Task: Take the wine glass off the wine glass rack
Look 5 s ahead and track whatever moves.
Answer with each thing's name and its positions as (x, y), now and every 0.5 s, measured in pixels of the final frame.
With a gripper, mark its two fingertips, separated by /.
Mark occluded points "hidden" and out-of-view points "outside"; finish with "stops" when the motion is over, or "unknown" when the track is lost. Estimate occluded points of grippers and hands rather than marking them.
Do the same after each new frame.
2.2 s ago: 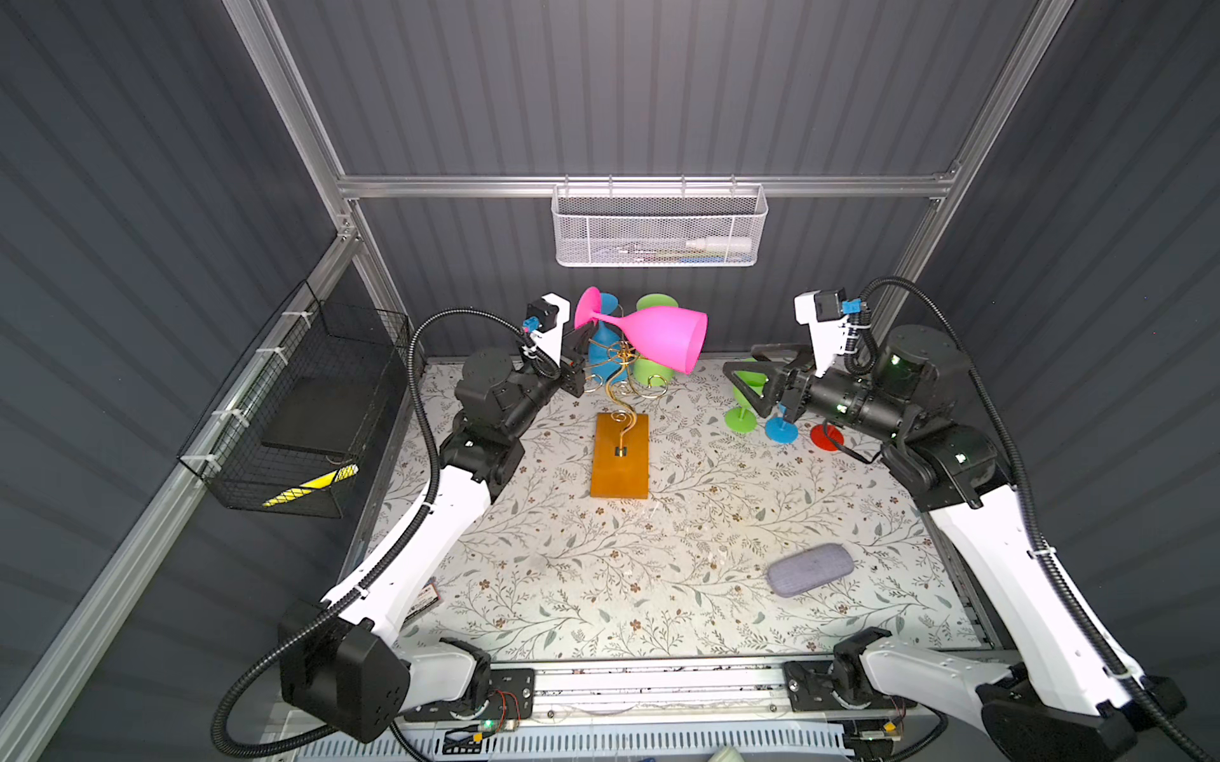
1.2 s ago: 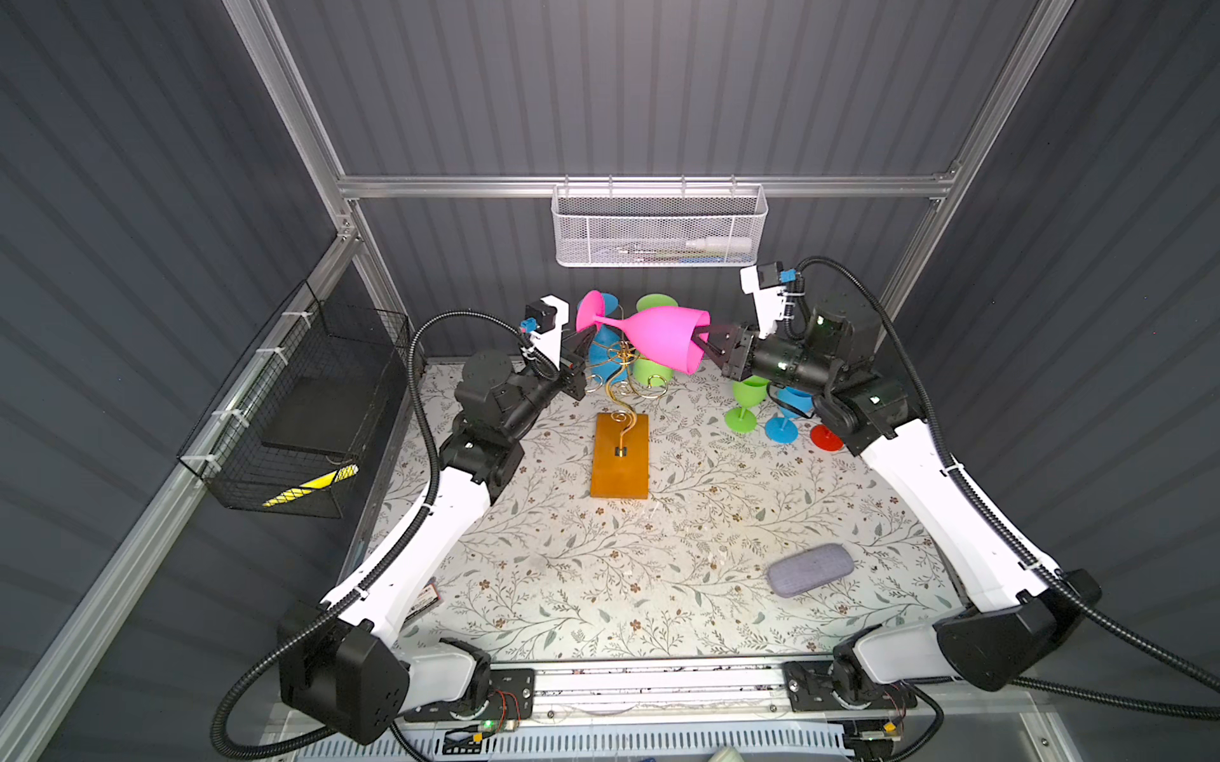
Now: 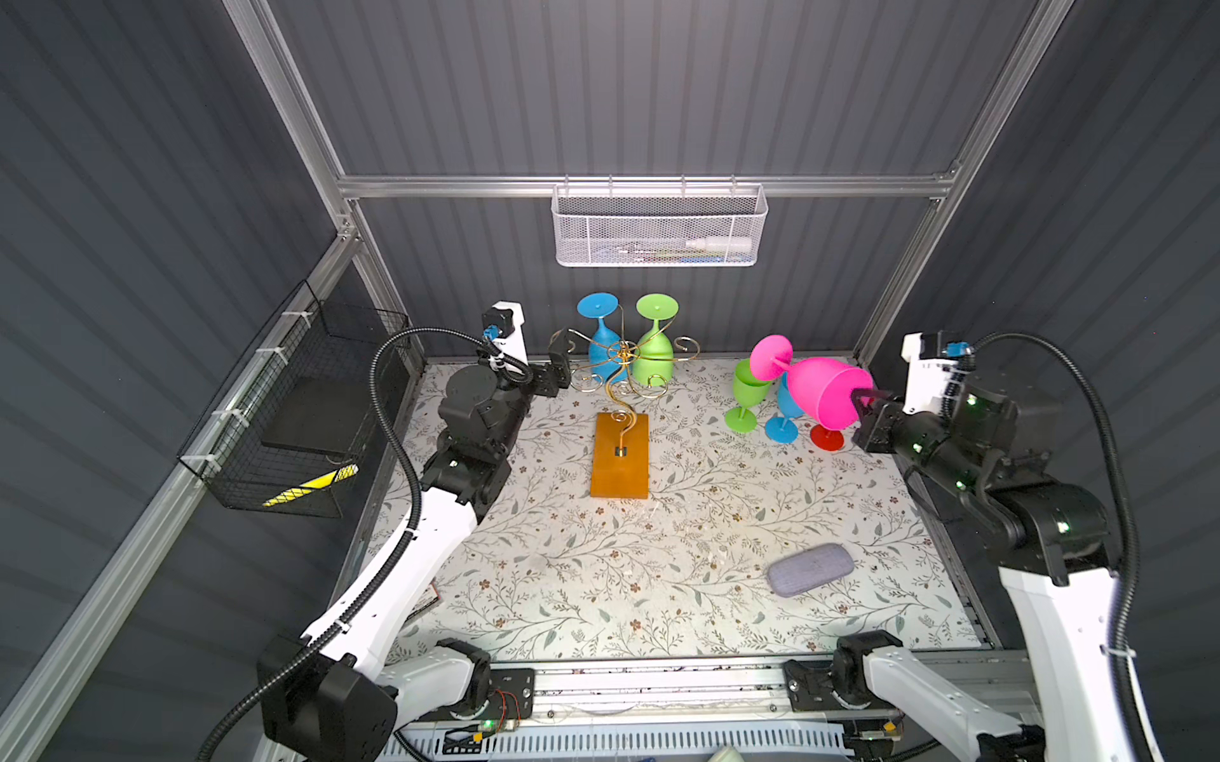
pink wine glass: (816, 385) (785, 402) (754, 420) (735, 431) stops
robot's left gripper: (518, 325)/(566, 331) (477, 338)/(530, 336) (465, 345)/(517, 338) (462, 345)/(515, 338) (459, 347)/(513, 339) (456, 346)/(509, 337) (476, 316)/(511, 306) (536, 304)/(554, 296) (553, 309)/(565, 299) (563, 306)/(573, 296) (580, 313)/(589, 304)
robot's right gripper: (852, 393)/(854, 393) (801, 428)/(804, 428) (767, 428)/(769, 428) (758, 425)/(760, 425) (751, 420)/(758, 419) (743, 409)/(760, 408) (754, 395)/(784, 395) (747, 397)/(782, 394) (744, 408)/(780, 401) stops

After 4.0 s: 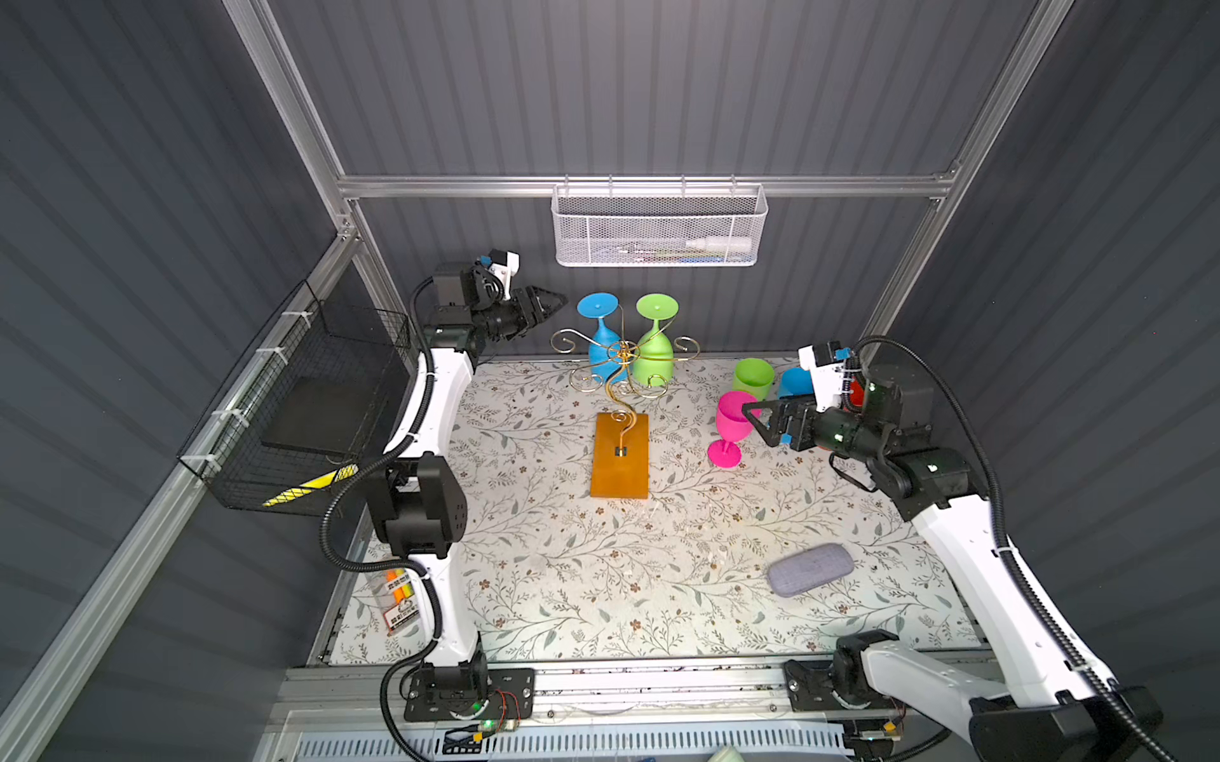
blue wine glass: (604, 343) (604, 343) (604, 343) (605, 340) (605, 333) (601, 318) stops
robot's left gripper: (553, 309)/(565, 299) (563, 306)/(573, 297) (580, 313)/(589, 304) (584, 310)/(590, 305) (587, 305)/(589, 303) (589, 299)/(589, 298) stops

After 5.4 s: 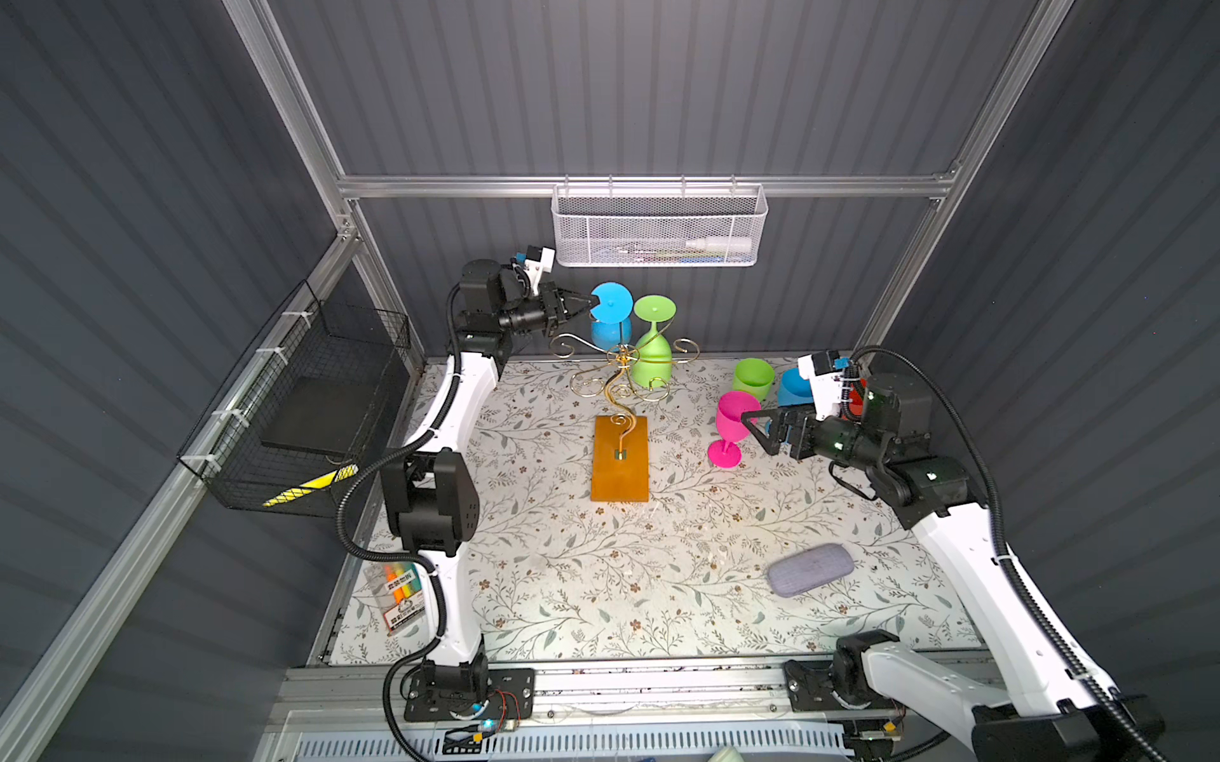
blue wine glass: (612, 316) (612, 320) (606, 324) (605, 326) (602, 326) (599, 330) (583, 326) (554, 300) (522, 263) (544, 243) (589, 247)
robot's left gripper: (598, 300)/(598, 300) (599, 307)/(600, 306) (592, 309)/(593, 308) (586, 306)/(586, 305) (587, 308)/(587, 308) (584, 312)/(584, 311) (571, 311)/(571, 310) (534, 291)/(534, 291) (496, 252)/(496, 251) (493, 230)/(493, 229) (561, 239)/(560, 239)
robot's right gripper: (743, 417)/(778, 411) (743, 417)/(778, 411) (743, 417)/(778, 411) (743, 417)/(778, 411) (743, 417)/(778, 411) (743, 417)/(778, 412) (743, 417)/(779, 412) (744, 417)/(780, 412) (745, 404)/(781, 398) (729, 384)/(767, 363) (702, 367)/(740, 319)

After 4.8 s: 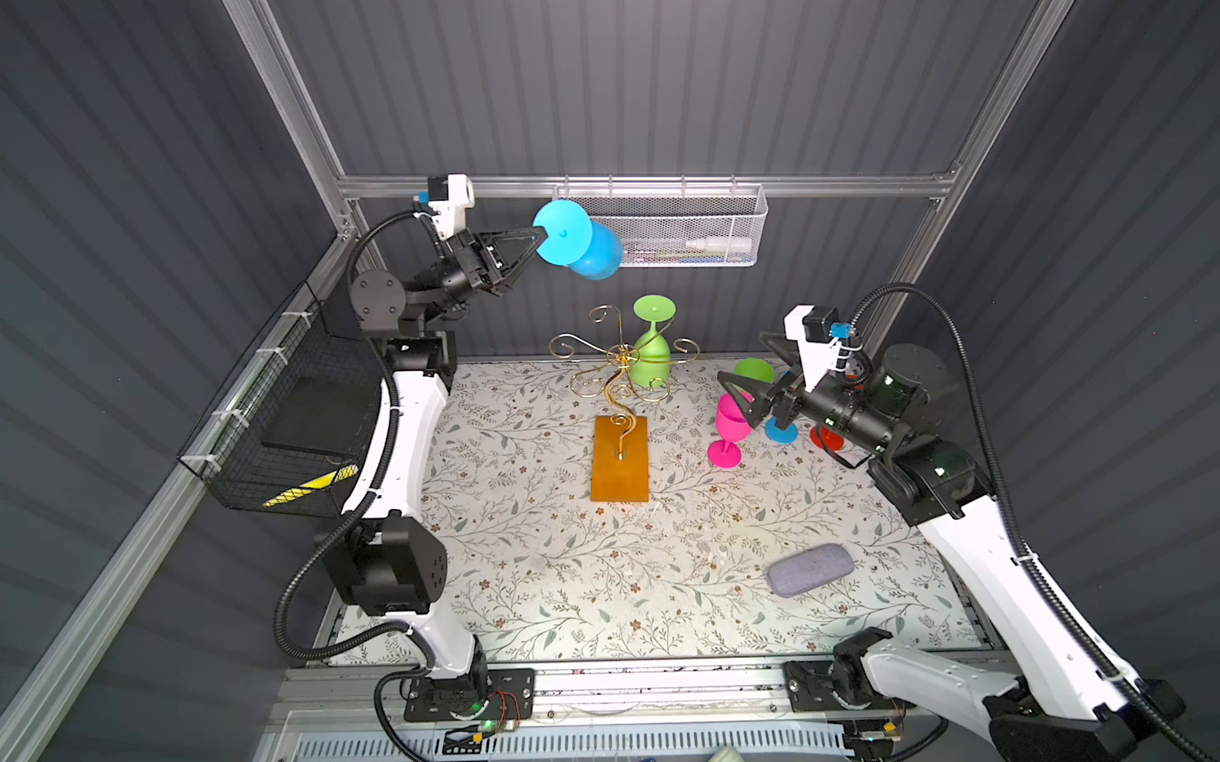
blue wine glass: (579, 240) (602, 258) (625, 276) (623, 280) (623, 280) (625, 280) (639, 297) (694, 314) (695, 336) (690, 352) (679, 359)
robot's left gripper: (541, 232)/(541, 232) (579, 255)/(579, 255) (585, 262)/(584, 261) (586, 266)/(585, 265) (586, 267)/(585, 266) (586, 267)/(585, 266) (593, 274)/(588, 266) (580, 281)/(590, 283) (624, 323)/(641, 349) (628, 313)/(645, 340) (637, 320)/(649, 340)
robot's right gripper: (719, 374)/(759, 336) (669, 355)/(705, 297) (631, 335)/(663, 275) (613, 315)/(649, 261) (609, 312)/(646, 261) (612, 311)/(643, 270) (634, 334)/(664, 296) (683, 360)/(717, 328) (697, 387)/(731, 359) (684, 399)/(715, 373) (670, 409)/(700, 383)

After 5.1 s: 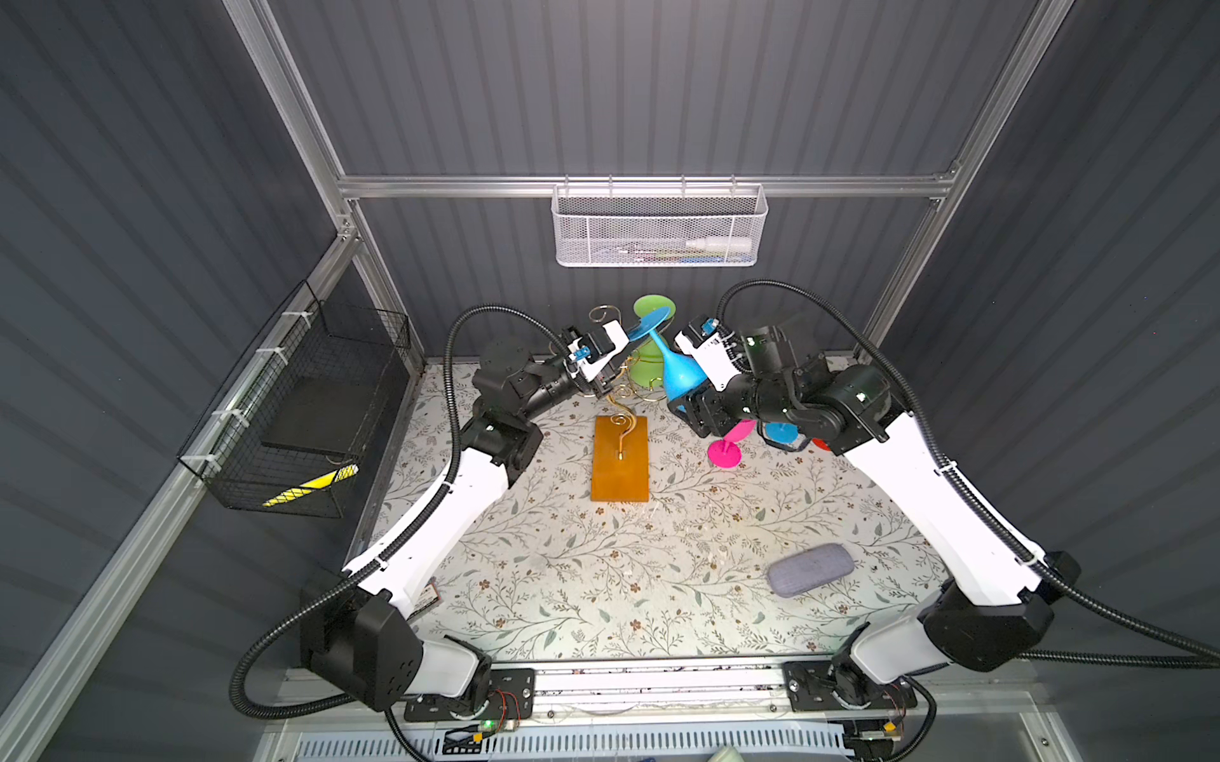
blue wine glass: (679, 360) (686, 356) (675, 337) (680, 341) (685, 342) (700, 340) (760, 353) (779, 424) (737, 461) (715, 467) (707, 464)
robot's left gripper: (639, 324)/(647, 335) (630, 319)/(632, 321) (611, 321)/(613, 322) (616, 324)/(618, 325) (622, 328)/(624, 329) (619, 327)/(633, 335) (523, 317)/(566, 319) (506, 316)/(552, 316) (493, 318)/(541, 316) (484, 324)/(535, 322) (483, 326)/(535, 324)
robot's right gripper: (670, 408)/(700, 382) (676, 403)/(719, 369) (735, 396)/(768, 375) (727, 355)/(755, 348) (721, 337)/(731, 335) (729, 336)/(730, 335) (809, 355)/(811, 354) (820, 429)/(823, 428) (765, 455)/(767, 455) (739, 461)/(741, 460) (729, 457)/(737, 456)

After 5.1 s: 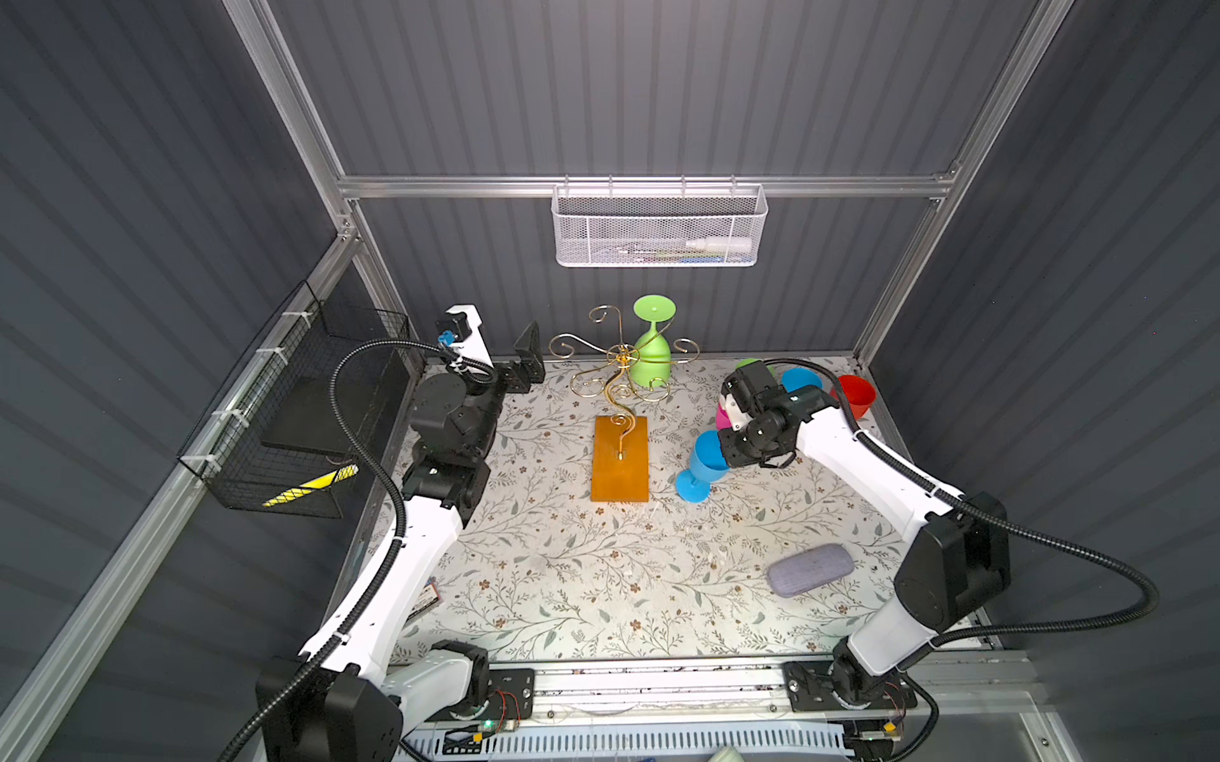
green wine glass: (652, 349) (652, 349) (652, 349) (652, 349) (652, 349) (652, 349) (648, 345) (664, 331) stops
robot's left gripper: (483, 326)/(535, 324) (479, 325)/(532, 324) (473, 331)/(527, 330) (473, 343)/(528, 344) stops
robot's right gripper: (728, 456)/(738, 454) (723, 425)/(744, 423) (724, 336)/(741, 342) (689, 298)/(702, 307) (666, 304)/(678, 313) (657, 302)/(667, 309) (661, 305)/(668, 310) (669, 302)/(673, 305) stops

